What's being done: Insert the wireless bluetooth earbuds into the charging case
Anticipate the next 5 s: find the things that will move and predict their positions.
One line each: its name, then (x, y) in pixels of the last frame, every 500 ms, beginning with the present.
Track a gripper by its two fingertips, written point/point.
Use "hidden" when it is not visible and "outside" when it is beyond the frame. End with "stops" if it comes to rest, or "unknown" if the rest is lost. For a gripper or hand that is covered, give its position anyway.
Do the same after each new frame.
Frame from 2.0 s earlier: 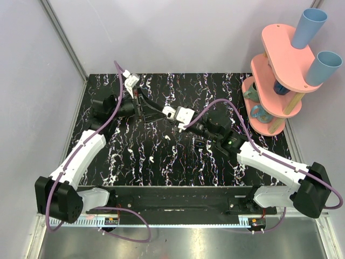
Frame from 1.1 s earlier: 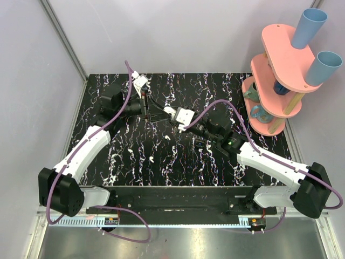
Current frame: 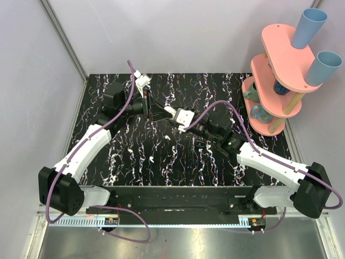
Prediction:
white charging case: (170, 111) (169, 111) (165, 109) (153, 106) (152, 104) (155, 103) (156, 104) (158, 104) (158, 105) (159, 106) (163, 108)
robot's left gripper: (170, 112)/(172, 115) (170, 112)/(171, 114) (164, 111)/(166, 113) (153, 105)/(156, 109) (152, 101)/(155, 106) (153, 101)/(157, 106) (157, 102)/(160, 106) (157, 101)/(160, 105) (158, 101)/(162, 106) (159, 104)/(162, 108) (163, 106)/(165, 111)
robot's right gripper: (166, 118)/(171, 107) (167, 118)/(172, 106) (168, 113)/(182, 93) (179, 76)/(196, 71) (161, 95)/(168, 103) (158, 93)/(161, 103) (157, 97)/(160, 105) (157, 99)/(159, 105) (158, 100)/(161, 104) (161, 96)/(169, 98) (169, 107)/(179, 98)

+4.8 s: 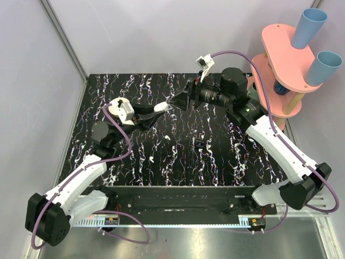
white charging case: (161, 107) (165, 110) (167, 113) (167, 114) (165, 111) (162, 107) (161, 105) (160, 104) stops
robot's left gripper: (161, 105)/(164, 110) (166, 108)/(168, 113) (167, 109)/(169, 115) (168, 113)/(170, 119) (164, 107)/(166, 113) (162, 103)/(165, 109) (161, 101)/(164, 107) (160, 100)/(163, 105) (159, 99)/(163, 104) stops
robot's right gripper: (167, 101)/(177, 94) (171, 112)/(180, 102) (171, 110)/(181, 100) (170, 106)/(180, 95) (166, 101)/(177, 98) (161, 98)/(167, 104) (160, 98)/(164, 104) (159, 100)/(163, 104) stops

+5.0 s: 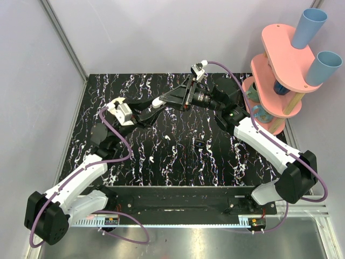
white charging case: (158, 102) (158, 102) (159, 103) (159, 103) (160, 104) (163, 106) (165, 107) (165, 108) (165, 110) (163, 111) (148, 112)
robot's left gripper: (157, 97)/(164, 106) (158, 98)/(163, 104) (158, 98)/(163, 104) (160, 100)/(164, 105) (160, 102)/(164, 107) (164, 105)/(167, 109) (167, 106)/(170, 111) (170, 110)/(171, 115) (168, 111)/(170, 116) (165, 112)/(168, 117) (150, 112)/(153, 117)
robot's right gripper: (160, 98)/(161, 102) (160, 98)/(161, 102) (160, 99)/(161, 103) (160, 100)/(163, 105) (168, 98)/(178, 95) (169, 108)/(179, 100) (168, 108)/(179, 100) (168, 104)/(179, 96) (166, 102)/(177, 94) (167, 95)/(179, 88) (182, 99)/(193, 100)

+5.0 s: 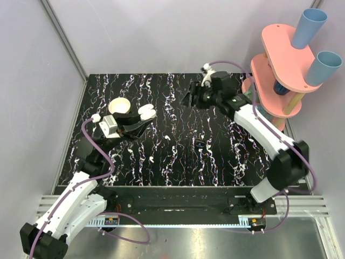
white charging case: (147, 112) (144, 115) (141, 117) stops
robot's left gripper: (149, 112)/(152, 117) (145, 115)/(149, 120) stops
robot's right gripper: (180, 103)/(191, 104) (171, 127)/(181, 120) (167, 133)/(176, 126) (165, 139)/(173, 132) (164, 140)/(171, 134) (164, 140)/(170, 134) (164, 139)/(169, 135) (164, 139)/(169, 134) (164, 138)/(169, 134) stops

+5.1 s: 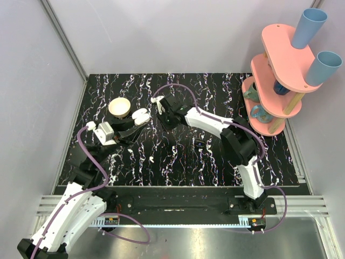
white charging case: (141, 117) (142, 113) (143, 109) (144, 106) (145, 106) (144, 106) (144, 106) (144, 106) (143, 105) (142, 104) (140, 103)
white earbud: hidden hidden hidden (161, 87) (153, 96) (148, 102) (147, 102) (146, 103) (146, 102) (146, 103) hidden
robot's left gripper: (143, 116)/(146, 121) (139, 113)/(143, 117) (144, 108)/(147, 112) (146, 107)/(149, 111) (147, 107)/(151, 111) (146, 107)/(150, 111) (146, 107)/(150, 111) (146, 107)/(150, 111) (146, 106)/(149, 110) (144, 105)/(148, 108) (143, 105)/(147, 108)
robot's right gripper: (164, 130)/(166, 128) (169, 101)/(172, 100) (174, 77)/(177, 76) (158, 90)/(161, 88) (150, 98)/(153, 94) (147, 101)/(150, 98) (146, 101)/(148, 98) (145, 102)/(148, 99) (145, 101)/(147, 98) (145, 104)/(147, 100) (140, 110)/(152, 93)

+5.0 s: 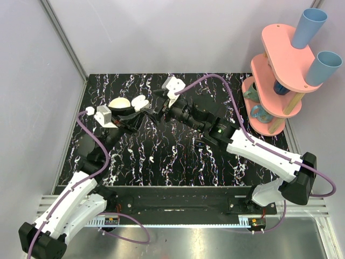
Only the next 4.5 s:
white charging case: (140, 103) (132, 104) (115, 106) (109, 111) (105, 118) (105, 124) (103, 126) stops
robot's left gripper: (142, 104)/(146, 108) (139, 106)/(143, 109) (118, 107)/(123, 109) (113, 111)/(118, 112) (107, 120)/(112, 122) (107, 125)/(113, 126) (105, 127)/(110, 128) stops
robot's right gripper: (141, 109)/(152, 92) (163, 93)/(180, 81) (170, 117)/(183, 116) (151, 143)/(164, 141) (150, 157)/(162, 154) (151, 152)/(166, 148) (150, 139)/(168, 139) (151, 146)/(168, 146) (148, 153)/(164, 153) (145, 157)/(159, 155)

